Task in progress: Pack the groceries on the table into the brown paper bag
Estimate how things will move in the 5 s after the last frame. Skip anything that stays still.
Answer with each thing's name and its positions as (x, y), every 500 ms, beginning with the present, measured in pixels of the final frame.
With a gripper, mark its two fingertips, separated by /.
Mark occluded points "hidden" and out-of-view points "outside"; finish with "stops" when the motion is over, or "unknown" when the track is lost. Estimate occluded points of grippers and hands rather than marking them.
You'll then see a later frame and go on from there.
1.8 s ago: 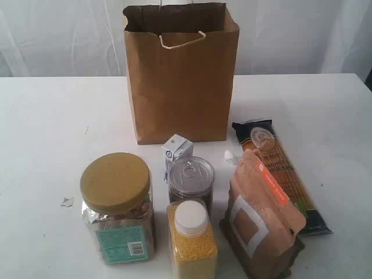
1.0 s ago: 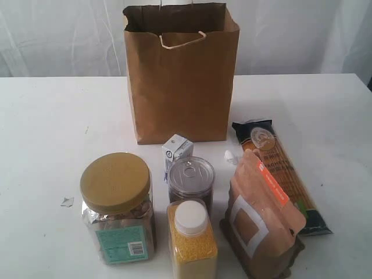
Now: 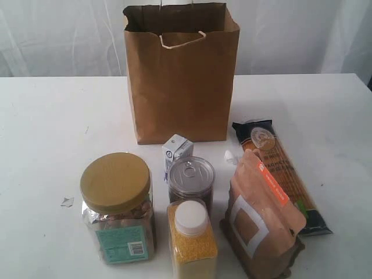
yellow grain bottle with white cap: (193, 244) (193, 244) (193, 244) (193, 244) (184, 246) (199, 244) (196, 245) (193, 246) (193, 246) (198, 243) (194, 228)
robot's right gripper: outside outside outside (254, 188)/(254, 188) (195, 205)/(197, 203) (179, 236)/(211, 189) (166, 256)/(210, 227) (172, 262)/(209, 239) (189, 274)/(219, 251) (193, 262)/(221, 236) (193, 247)/(225, 223)

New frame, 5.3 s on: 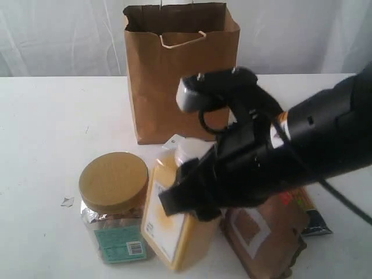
yellow grain bottle with white cap: (181, 207) (173, 56) (174, 19) (188, 4) (210, 3) (219, 14) (221, 30) (221, 36) hidden hidden hidden
robot's right gripper: (172, 202)/(209, 186) (163, 22)/(203, 38) outside outside outside outside outside outside outside outside outside

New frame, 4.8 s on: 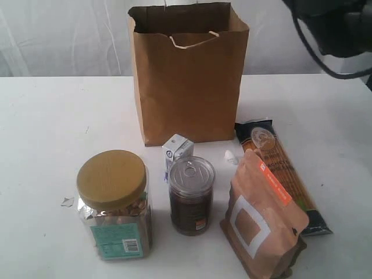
dark can with pull-tab lid: (191, 196) (191, 196) (191, 196) (191, 196) (191, 196) (191, 196) (191, 195) (192, 194) (192, 193) (195, 173) (184, 117)
robot's right gripper: outside (333, 15)/(333, 15) (304, 71)/(304, 71) (210, 108)/(210, 108) (181, 183)/(189, 171) (177, 221)/(214, 167) (166, 201)/(204, 161) (175, 190)/(206, 159) (176, 188)/(205, 159) (180, 160)/(214, 140) (173, 87)/(214, 81)

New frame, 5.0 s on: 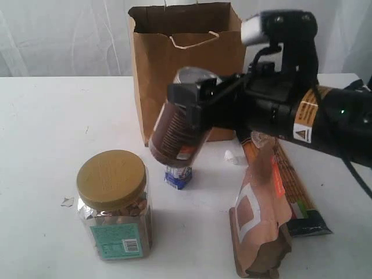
dark can with pull-tab lid: (184, 117) (133, 44) (120, 9) (179, 3) (205, 6) (208, 6) (198, 10) (193, 14) (189, 17) (189, 17) hidden
robot's right gripper: (173, 87)/(214, 81) outside outside outside outside outside outside outside outside outside outside

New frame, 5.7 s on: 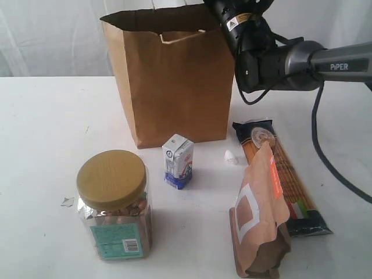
nut jar with gold lid: (115, 205) (115, 205) (115, 205) (115, 205) (115, 205) (115, 205) (115, 205) (111, 207) (101, 212) (83, 203) (79, 189)
robot's left gripper: outside outside outside outside outside (25, 134)/(28, 134) (19, 161)/(21, 161) outside (73, 136)/(75, 137) (31, 122)/(55, 129) outside/(29, 168)
robot's right gripper: outside (213, 34)/(259, 2) (319, 9)/outside (367, 125)/outside (321, 151)/(371, 144) (320, 118)/(320, 118) (217, 145)/(217, 145) (167, 210)/(167, 210) (142, 233)/(142, 233) (108, 231)/(108, 231) (114, 199)/(114, 199)

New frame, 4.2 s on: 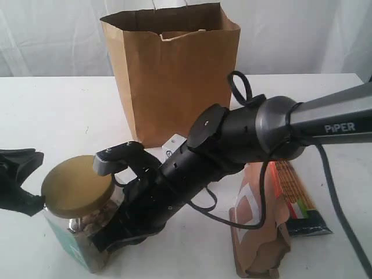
nut jar with gold lid: (86, 212) (81, 197) (79, 184) (68, 187) (63, 184) (62, 180) (63, 180) (63, 180) (63, 180) (69, 171) (75, 161)
robot's left gripper: (53, 122)/(63, 127) (10, 126)/(35, 132) outside/(39, 178) (8, 140)/(47, 150) (54, 174)/(85, 212) (58, 172)/(88, 212) (32, 172)/(79, 215) (32, 182)/(80, 216) (50, 163)/(97, 194) (64, 142)/(109, 175) (65, 129)/(112, 148)
robot's right gripper: (112, 244)/(113, 244) (111, 221)/(112, 220) (115, 191)/(115, 191) (96, 212)/(96, 212) (74, 201)/(74, 201) (76, 192)/(76, 192) (96, 178)/(96, 178) (126, 122)/(126, 122) (131, 143)/(131, 143) (130, 150)/(130, 150) (130, 154)/(130, 154)

